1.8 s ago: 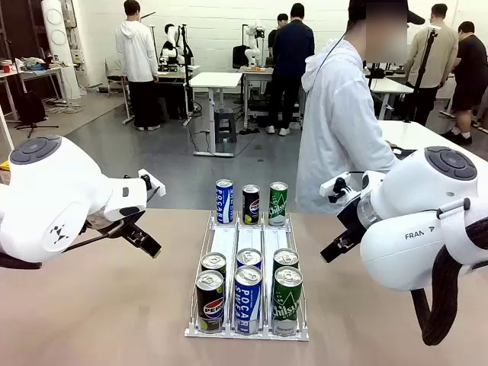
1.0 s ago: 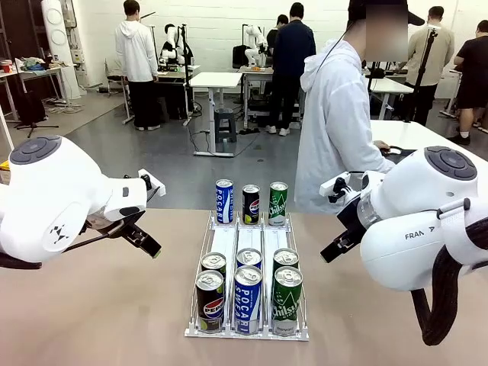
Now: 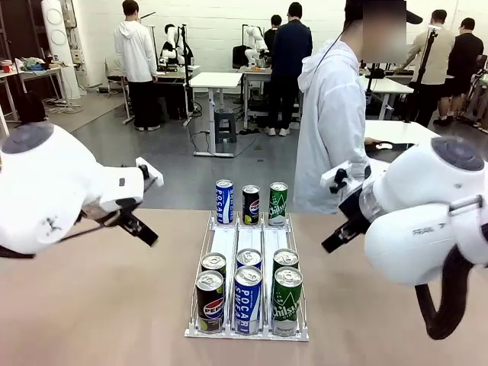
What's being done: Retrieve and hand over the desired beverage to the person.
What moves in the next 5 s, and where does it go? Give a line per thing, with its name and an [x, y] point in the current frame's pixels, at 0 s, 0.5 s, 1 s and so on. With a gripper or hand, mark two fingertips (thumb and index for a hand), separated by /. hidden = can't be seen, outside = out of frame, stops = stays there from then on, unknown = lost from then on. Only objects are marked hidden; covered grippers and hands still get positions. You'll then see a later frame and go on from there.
black serving tray: [406, 160] [408, 162] [408, 163] [406, 162] [398, 154] [390, 152] [364, 152] [333, 152] [301, 152] [270, 152] [257, 149]
hand on the left: outside outside [419, 175]/[419, 181] [414, 174]/[415, 180] [398, 164]/[397, 171] [367, 156]/[365, 162] [325, 150]/[322, 156] [288, 145]/[283, 152] [255, 142]/[250, 149] [222, 139]/[216, 145] [204, 135]/[197, 143]
hand on the right: [380, 141]/[374, 145] [380, 142]/[374, 146] [380, 143]/[373, 146] [379, 141]/[372, 145] [384, 135]/[379, 139] [397, 135]/[391, 140] [388, 139]/[384, 146] [369, 141]/[366, 149] [348, 141]/[344, 152] [327, 142]/[323, 154] [318, 138]/[314, 149]
robot's left gripper: [154, 244]/[130, 226] [129, 150]/[100, 125] [128, 136]/[99, 112] [76, 134]/[71, 133] outside outside stops
robot's right gripper: [353, 231]/[327, 248] [424, 156]/[386, 179] [439, 143]/[398, 167] [458, 168]/[449, 168] outside outside stops

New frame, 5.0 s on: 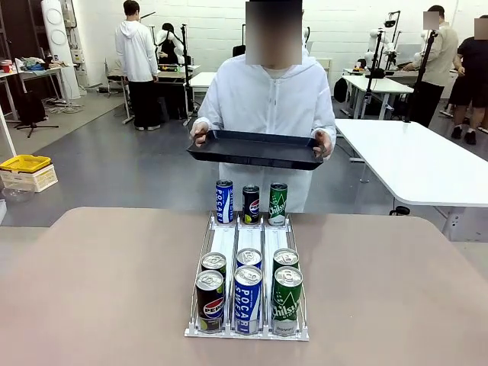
black serving tray: [257, 149] [243, 154] [238, 159] [243, 155] [249, 150] [252, 150] stops
blue Pocari Sweat can: [224, 201] [224, 201] [224, 201] [224, 201] [224, 201] [224, 201] [224, 201] [225, 201] [225, 184] [223, 140] [225, 161]
hand on the left: [204, 135]/[197, 143] [185, 140]/[180, 150] [181, 147]/[176, 158] [187, 142]/[183, 152] [195, 137]/[191, 147] [199, 136]/[194, 147] [219, 150]/[202, 161] [233, 172]/[212, 180] [234, 167]/[215, 172] [235, 120]/[213, 124] [236, 142]/[215, 148]
hand on the right: [318, 138]/[314, 149] [303, 140]/[303, 153] [300, 143]/[299, 157] [304, 139]/[302, 152] [307, 137]/[307, 149] [304, 144]/[307, 153] stops

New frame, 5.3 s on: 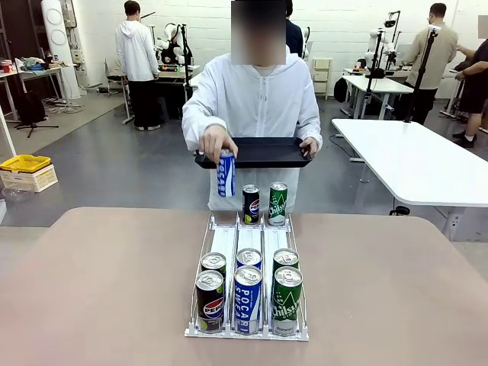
blue Pocari Sweat can: [226, 173] [224, 200] [223, 203] [223, 203] [223, 203] [223, 203] [223, 203] [223, 203] hidden hidden hidden
hand on the left: [236, 156]/[217, 162] [228, 176]/[212, 184] [197, 150]/[193, 165] [197, 145]/[192, 157] [196, 143]/[191, 155] [195, 143]/[191, 155] outside [203, 140]/[197, 150] outside outside outside
robot's left gripper: outside outside outside outside [136, 147]/[113, 150] [207, 221]/[160, 214] [209, 233]/[162, 225] [209, 231]/[161, 224] [231, 253]/[181, 244] [253, 270]/[202, 264] [262, 277]/[214, 274]

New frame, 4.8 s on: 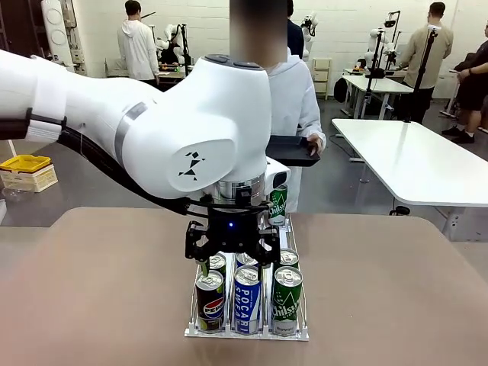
blue Pocari Sweat can: [247, 300] [247, 300] [247, 300] [247, 300] [247, 300] [247, 300] [246, 300] [242, 287] [230, 252] [227, 177] [242, 149]
blue Pocari Sweat can: [249, 280] [249, 280] [249, 280] [249, 280] [249, 280] [249, 280] [249, 280] [249, 285] [249, 298] stops
robot's left gripper: [260, 276]/[211, 272] [266, 276]/[219, 273] [274, 274]/[227, 273] [271, 276]/[226, 275] [272, 278]/[227, 276] [268, 280]/[227, 277] [264, 282]/[234, 280] [262, 282]/[235, 280] [256, 251]/[227, 246] [242, 148]/[209, 144] [262, 121]/[232, 122]

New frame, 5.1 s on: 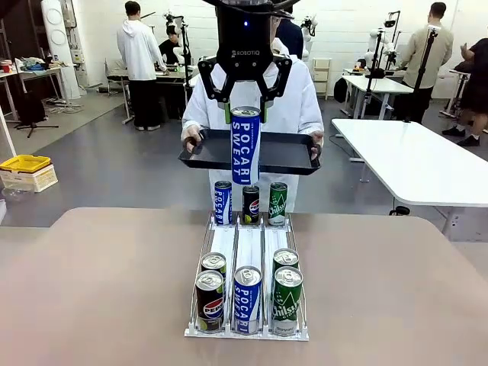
black serving tray: [251, 152] [239, 174] [239, 181] [241, 182] [243, 184] [248, 185] [250, 184] [252, 182] [251, 182] [251, 186] [251, 187]
blue Pocari Sweat can: [246, 146] [246, 148] [246, 148] [246, 148] [246, 148] [237, 150] [230, 156] [242, 165] [251, 165] [252, 170] [252, 172]
hand on the left: [199, 140]/[190, 149] [180, 156]/[168, 171] [175, 166]/[164, 181] [175, 169]/[165, 182] [176, 169]/[167, 183] [180, 167]/[172, 182] [183, 165]/[175, 180] [184, 165]/[176, 179] [183, 165]/[175, 179] [183, 169]/[176, 183] [183, 170]/[176, 184]
hand on the right: [313, 139]/[313, 153] [307, 158]/[314, 177] [307, 164]/[313, 179] [307, 165]/[315, 181] [312, 165]/[319, 181] [317, 167]/[324, 183] [319, 167]/[326, 184] [319, 168]/[327, 183] [319, 168]/[327, 183] [318, 171]/[326, 187] [317, 173]/[326, 189]
robot's left gripper: [262, 121]/[232, 122] [263, 124]/[232, 125] [263, 124]/[232, 125] [263, 124]/[232, 125] [263, 124]/[232, 125] [249, 125]/[221, 127] [242, 135]/[217, 137] [256, 143]/[232, 145] [265, 144]/[242, 144] [271, 148]/[238, 147] [273, 145]/[235, 144]

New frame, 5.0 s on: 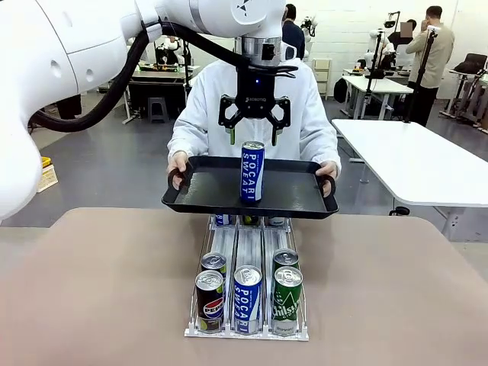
black serving tray: [251, 187] [252, 178] [255, 151] [248, 143] [248, 154] [249, 157] [250, 157] stops
blue Pocari Sweat can: [252, 172] [253, 163] [255, 135] [249, 128] [249, 141] [250, 145] stops
hand on the left: [183, 170]/[176, 184] [186, 161]/[179, 175] [194, 136]/[188, 149] [194, 129]/[190, 140] [199, 144]/[194, 152] [200, 148]/[193, 157] [201, 142]/[192, 153] [205, 132]/[192, 143] [249, 161]/[240, 169] [257, 184]/[245, 194] [257, 182]/[246, 192]
hand on the right: [317, 173]/[326, 189] [321, 162]/[326, 180] [317, 136]/[322, 153] [301, 130]/[307, 143] [300, 143]/[303, 155] [300, 148]/[303, 159] stops
robot's left gripper: [273, 145]/[235, 144] [273, 135]/[234, 134] [216, 102]/[179, 101] [130, 152]/[98, 151] [132, 175]/[98, 174] [135, 173]/[101, 172] [132, 172]/[99, 172] [27, 135]/[19, 141] outside outside outside

